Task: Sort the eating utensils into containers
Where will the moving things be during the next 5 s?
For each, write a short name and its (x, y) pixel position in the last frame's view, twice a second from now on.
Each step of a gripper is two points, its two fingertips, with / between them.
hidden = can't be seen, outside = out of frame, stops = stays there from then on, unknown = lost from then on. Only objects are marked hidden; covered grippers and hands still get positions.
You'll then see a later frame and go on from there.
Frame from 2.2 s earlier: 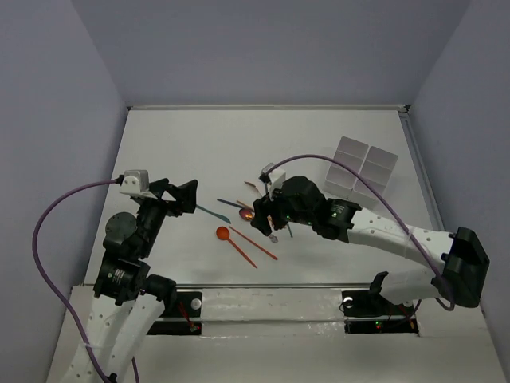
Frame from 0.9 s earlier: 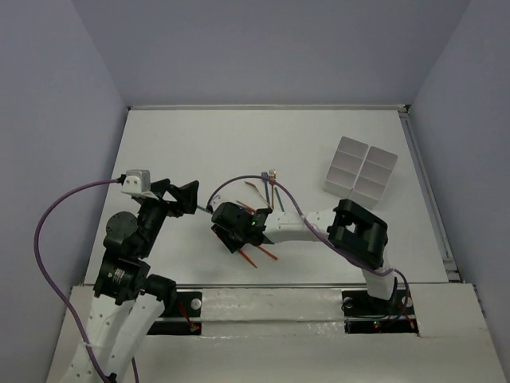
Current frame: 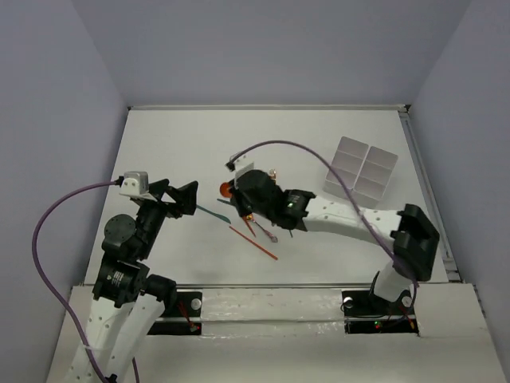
orange plastic spoon: (237, 208) (351, 127) (358, 125) (356, 128) (355, 133) hidden (363, 154) stops
right gripper: (238, 212)/(242, 210) (344, 139)/(348, 140) (350, 135)/(354, 137) (349, 137)/(353, 139) (346, 141)/(352, 143) (317, 157)/(330, 159) (261, 216)/(272, 213) (255, 228)/(265, 221) (255, 226)/(264, 220) (254, 226)/(263, 219) (252, 227)/(259, 222)

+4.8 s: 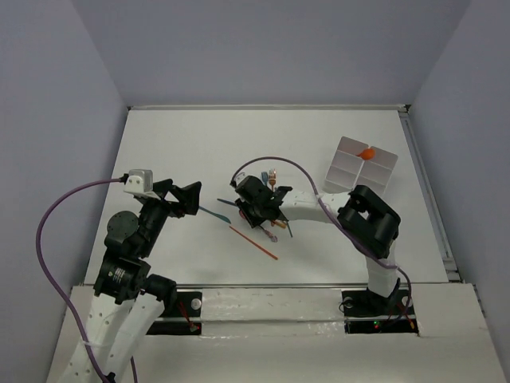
shiny metal spoon: (258, 225) (263, 210) (307, 146) (358, 120) (358, 126) (356, 135) (349, 147) (347, 152) stops
right gripper: (252, 228)/(261, 221) (261, 213)/(266, 211) (305, 158)/(310, 159) (349, 132)/(353, 133) (350, 138)/(354, 140) (348, 147)/(352, 148) (347, 142)/(358, 147) (290, 166)/(301, 169) (264, 192)/(274, 193) (259, 199)/(269, 195) (256, 195)/(265, 191)

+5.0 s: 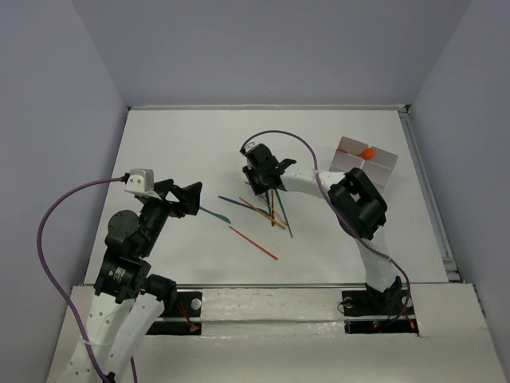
slim copper fork: (265, 201) (279, 185) (322, 140) hidden hidden hidden (394, 147) (400, 154) stops
blue plastic fork: (267, 194) (267, 194) (267, 194) (267, 194) (267, 194) (267, 194) (267, 194) (267, 194) (267, 194) (267, 193) (268, 183)
red-orange chopstick: (253, 243) (251, 245) (244, 254) stops
left gripper: (173, 180)/(202, 183) (173, 180)/(201, 184) (172, 182)/(201, 188) (176, 185)/(205, 192) (178, 185)/(206, 192) (179, 184)/(208, 191) (178, 183)/(206, 189) stops
right gripper: (256, 195)/(265, 191) (272, 177)/(276, 176) (331, 139)/(336, 140) (385, 137)/(389, 140) (380, 136)/(384, 139) (376, 146)/(381, 148) (343, 139)/(355, 145) (266, 180)/(276, 181) (262, 186)/(272, 186) (260, 190)/(269, 189) (264, 181)/(269, 180)

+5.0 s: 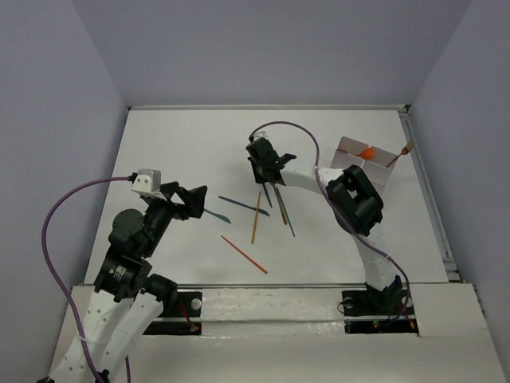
blue plastic fork: (265, 187) (314, 136) hidden hidden hidden hidden (375, 160) stops
right gripper: (261, 184)/(265, 183) (311, 140)/(316, 140) (380, 136)/(384, 138) (378, 144)/(382, 146) (379, 144)/(388, 149) (367, 135)/(379, 142) (297, 167)/(308, 169) (278, 185)/(288, 184) (275, 192)/(285, 191) (274, 193)/(282, 191) (273, 191)/(281, 189)

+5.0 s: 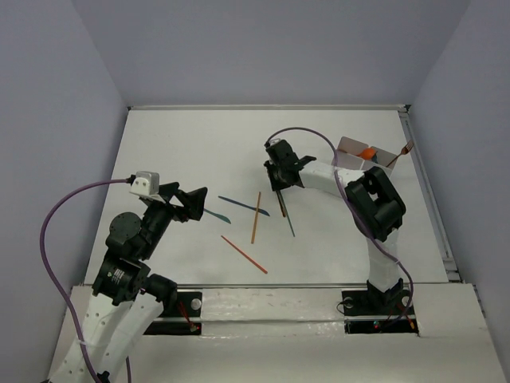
ornate gold fork: (277, 190) (277, 190) (277, 190) (276, 190) (279, 186) (329, 134) hidden hidden hidden hidden (367, 149)
right gripper: (273, 191)/(280, 189) (272, 184)/(281, 183) (270, 184)/(280, 182) (269, 183)/(277, 181) (274, 179)/(279, 178) (331, 138)/(336, 139) (390, 132)/(394, 135) (384, 139)/(388, 141) (376, 138)/(384, 143) (350, 138)/(362, 144) (286, 185)/(296, 186)

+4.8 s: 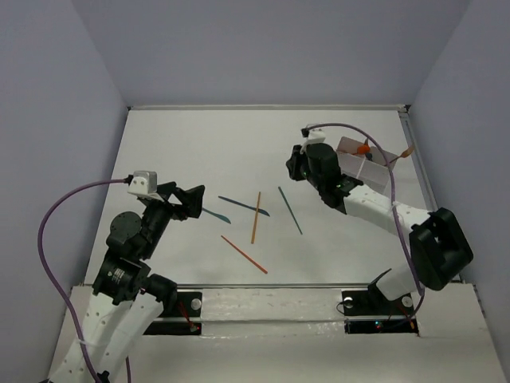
teal chopstick: (290, 210) (290, 210) (289, 211) (310, 175) (330, 157) (344, 150) (349, 166) (352, 185) hidden hidden hidden
right gripper: (290, 177)/(301, 180) (279, 198)/(289, 196) (281, 198)/(286, 197) (307, 169)/(312, 169) (326, 160)/(330, 161) (339, 158)/(343, 160) (334, 155)/(344, 160) (284, 178)/(295, 181) (260, 194)/(271, 195) (255, 198)/(265, 199) (256, 199)/(263, 199)

